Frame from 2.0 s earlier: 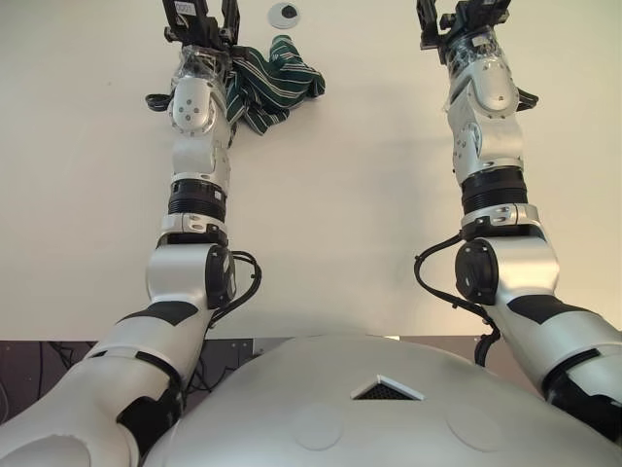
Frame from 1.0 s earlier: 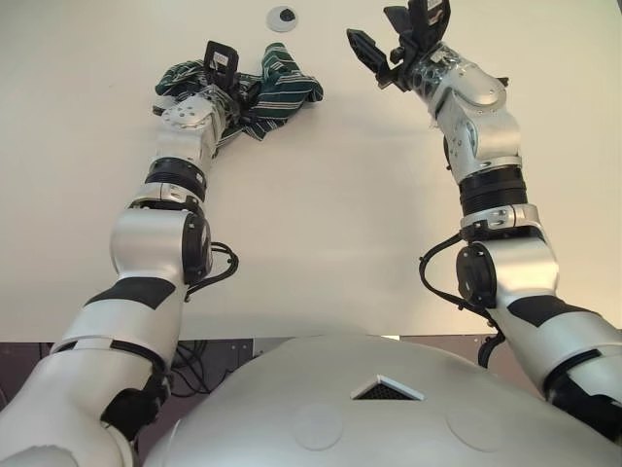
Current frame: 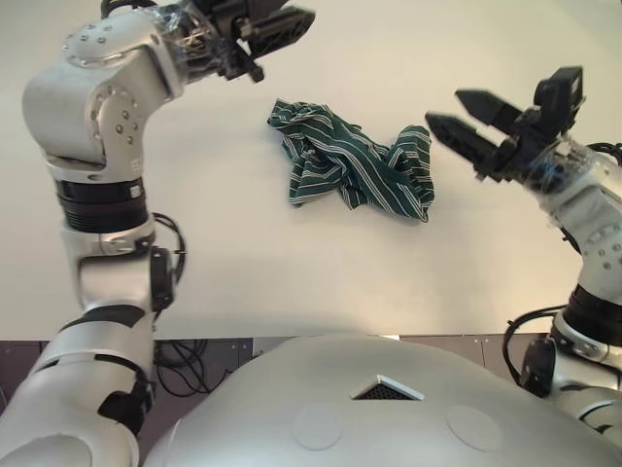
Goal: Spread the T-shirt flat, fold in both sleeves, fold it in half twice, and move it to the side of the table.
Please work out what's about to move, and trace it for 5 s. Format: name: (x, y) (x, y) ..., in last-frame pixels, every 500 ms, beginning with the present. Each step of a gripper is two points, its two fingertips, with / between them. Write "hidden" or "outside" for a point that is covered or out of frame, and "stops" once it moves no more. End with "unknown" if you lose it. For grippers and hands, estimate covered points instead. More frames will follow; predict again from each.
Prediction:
green striped T-shirt: (354, 161) (354, 161) (354, 161) (354, 161) (354, 161) (352, 160) (352, 160) (349, 153) (334, 114) (322, 56) (327, 26)
left gripper: (296, 9)/(315, 15) (298, 74)/(310, 92) (303, 102)/(312, 120) (312, 104)/(318, 117) (320, 107)/(324, 113) (310, 101)/(316, 111) (315, 106)/(321, 115) (314, 102)/(317, 108) (302, 88)/(306, 93) outside outside
right gripper: (426, 114)/(455, 91) (409, 162)/(437, 145) (402, 182)/(425, 169) (402, 183)/(417, 174) (401, 183)/(409, 179) (399, 172)/(406, 168) (398, 169)/(404, 165) (399, 149)/(405, 144) (401, 118)/(407, 112) outside outside

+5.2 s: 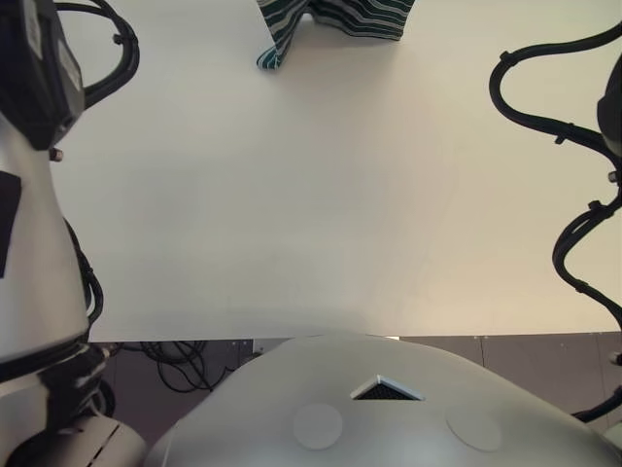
green striped T-shirt: (328, 14) (332, 52) (348, 109) (347, 100) (346, 91) (331, 64) (312, 31) (300, 20) (297, 51) (298, 128) (298, 193)
left gripper: outside outside (315, 153)/(319, 164) (299, 91)/(304, 102) (284, 30)/(289, 39) outside outside outside outside outside (260, 247)/(266, 257)
right gripper: outside outside (404, 136)/(412, 125) outside outside outside outside outside outside outside (347, 217)/(353, 203)

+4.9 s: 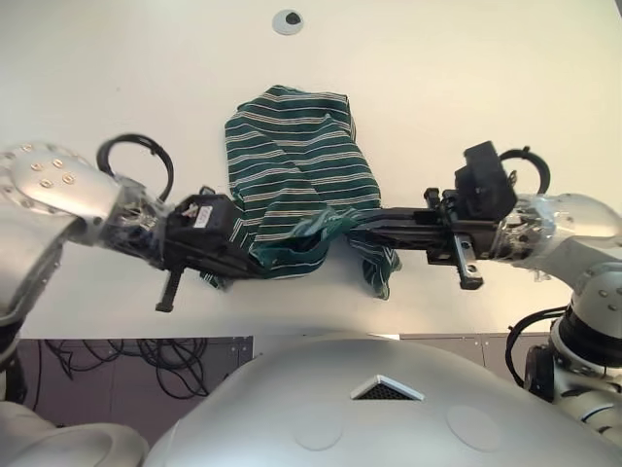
green striped T-shirt: (298, 191) (299, 204) (299, 212) (298, 207) (296, 184) (305, 180) (317, 171) (327, 148) (326, 147) (320, 156) (319, 157)
left gripper: (260, 265)/(265, 273) (257, 177)/(270, 192) (258, 128)/(274, 145) (264, 132)/(275, 144) (266, 109)/(274, 120) (272, 101)/(282, 112) (268, 189)/(275, 200) (274, 162)/(282, 171) (274, 164)/(282, 173) (269, 175)/(276, 184) (268, 175)/(275, 185)
right gripper: (345, 232)/(350, 219) (355, 157)/(367, 140) (356, 118)/(372, 97) (356, 122)/(368, 90) (392, 91)/(406, 46) (403, 105)/(417, 88) (431, 109)/(436, 100) (419, 91)/(432, 55) (379, 173)/(395, 151) (351, 263)/(361, 237) (363, 262)/(375, 239)

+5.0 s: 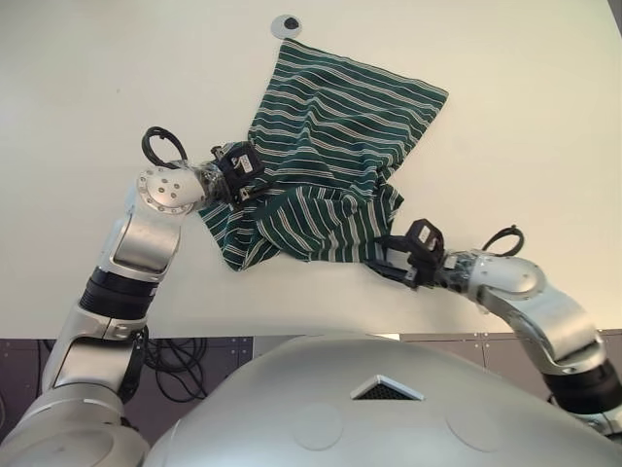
green striped T-shirt: (319, 157) (324, 168) (329, 180) (330, 188) (313, 179) (303, 173) (303, 173) (302, 173) (301, 173) (296, 172) (292, 172)
left gripper: (268, 175)/(275, 185) (254, 133)/(269, 147) (241, 92)/(263, 109) (228, 59)/(256, 79) (220, 64)/(242, 81) (197, 60)/(219, 73) (152, 44)/(180, 49) (106, 28)/(142, 24) (104, 28)/(140, 24) (101, 24)/(138, 20) (112, 21)/(149, 18)
right gripper: (363, 262)/(375, 239) (385, 210)/(400, 191) (407, 158)/(425, 142) (421, 113)/(442, 99) (406, 92)/(428, 80) (404, 99)/(425, 89) (420, 146)/(440, 142) (435, 194)/(456, 195) (434, 191)/(442, 191) (396, 176)/(403, 174) (361, 194)/(367, 190)

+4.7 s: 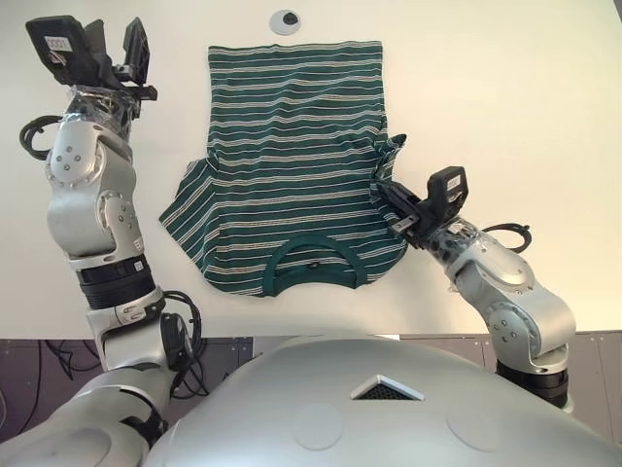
left gripper: (101, 19)/(138, 16) (121, 22)/(156, 21) (121, 32)/(156, 31) (122, 41)/(157, 40) (124, 43)/(159, 42) (124, 43)/(159, 42) (124, 42)/(159, 41) (124, 39)/(159, 38) (125, 38)/(160, 37) (128, 36)/(163, 36) (129, 59)/(162, 59)
right gripper: (376, 184)/(383, 181) (352, 201)/(358, 197) (380, 200)/(393, 193) (404, 203)/(424, 193) (395, 229)/(402, 223) (401, 228)/(410, 223) (404, 230)/(413, 225) (402, 236)/(407, 232) (399, 251)/(404, 246) (396, 252)/(402, 241) (392, 228)/(402, 217)

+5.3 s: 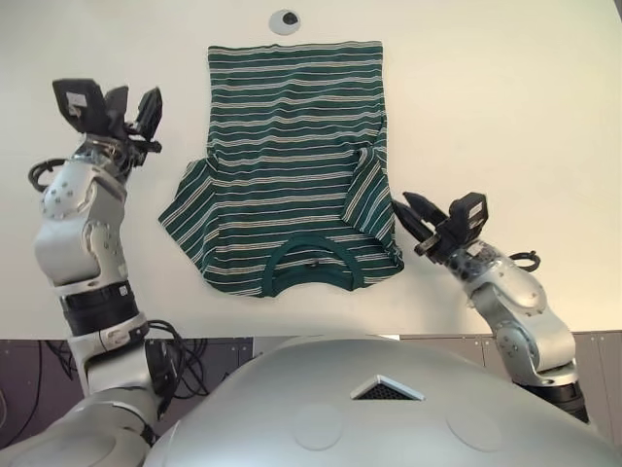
left gripper: (127, 86)/(158, 87) (144, 149)/(168, 149) (156, 212)/(179, 213) (167, 206)/(179, 208) (188, 192)/(194, 195) (221, 180)/(228, 184) (244, 221)/(248, 226) (240, 196)/(246, 206) (207, 209)/(215, 221) (217, 269)/(223, 279) (226, 271)/(232, 282)
right gripper: (391, 200)/(403, 192) (409, 182)/(422, 177) (442, 159)/(454, 156) (436, 165)/(448, 162) (429, 171)/(442, 168) (421, 175)/(434, 173) (415, 175)/(429, 173) (413, 187)/(428, 184) (415, 226)/(432, 219) (402, 259)/(417, 247) (390, 266)/(401, 254)

